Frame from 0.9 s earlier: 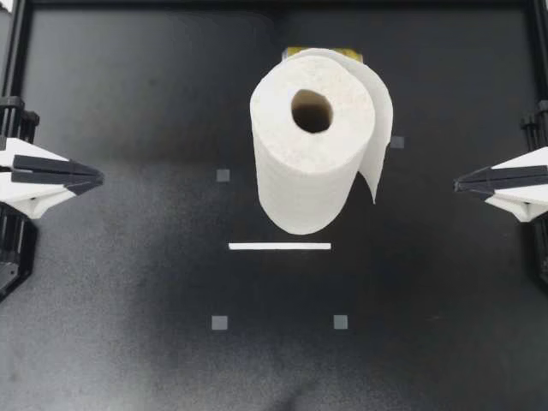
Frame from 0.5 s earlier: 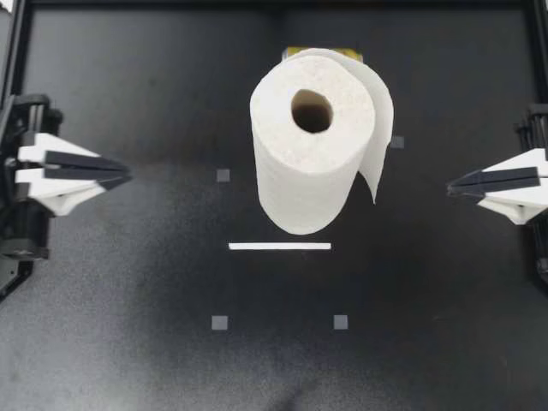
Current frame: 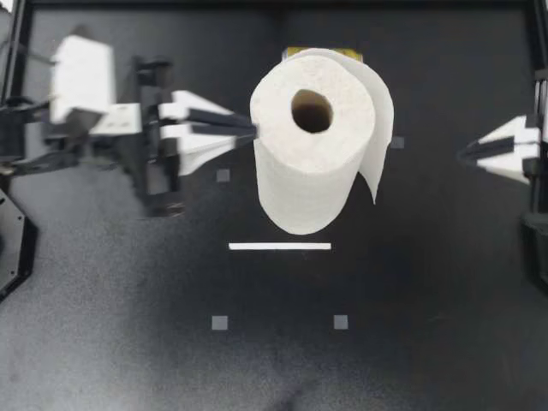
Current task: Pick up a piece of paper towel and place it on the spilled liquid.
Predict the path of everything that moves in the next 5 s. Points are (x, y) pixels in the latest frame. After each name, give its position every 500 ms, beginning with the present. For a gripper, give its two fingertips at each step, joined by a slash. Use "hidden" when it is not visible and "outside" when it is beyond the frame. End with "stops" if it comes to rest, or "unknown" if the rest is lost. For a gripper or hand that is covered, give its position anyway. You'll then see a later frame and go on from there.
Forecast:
white paper towel sheet: (365, 122) (365, 122) (366, 121) (367, 121) (371, 119) (372, 119) (374, 122) (387, 125) (417, 115) (454, 90) (495, 64)
left gripper: (256, 128)/(256, 134) (290, 111)/(290, 116) (298, 108)/(298, 113) (301, 109)/(301, 114) (300, 109)/(300, 114) (298, 109)/(298, 115) (294, 111)/(294, 116) (291, 112)/(291, 117) (287, 113)/(287, 118) (284, 115)/(284, 120) (281, 116)/(281, 121)
right gripper: (458, 159)/(458, 153) (467, 166)/(469, 160) (429, 188)/(445, 166) (383, 176)/(415, 146) (373, 141)/(411, 110) (373, 125)/(395, 105) (374, 116)/(380, 109) (397, 120)/(400, 117) (444, 120)/(448, 117) (483, 96)/(486, 92) (512, 71)/(515, 67)

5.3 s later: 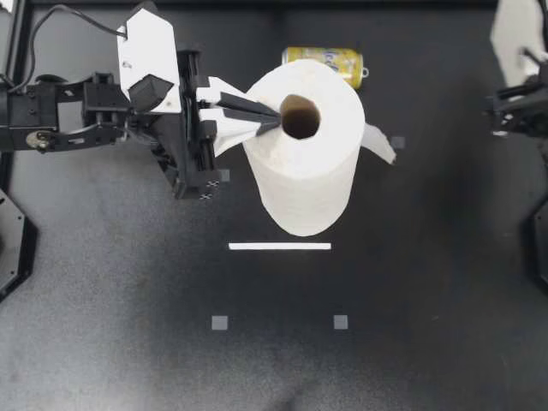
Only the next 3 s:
white paper towel sheet: (524, 47) (444, 68) (412, 86) (400, 87) (396, 88) (399, 86) (404, 81)
left gripper: (281, 116)/(281, 122) (281, 116)/(281, 122) (283, 117)/(283, 122) (286, 117)/(286, 122) (287, 117)/(287, 122) (276, 108)/(278, 127) (262, 97)/(265, 133)
right gripper: (521, 54)/(524, 50) (457, 62)/(458, 58) (429, 70)/(431, 65) (415, 66)/(417, 61) (400, 67)/(402, 63) (396, 49)/(400, 42) (396, 25)/(401, 16)

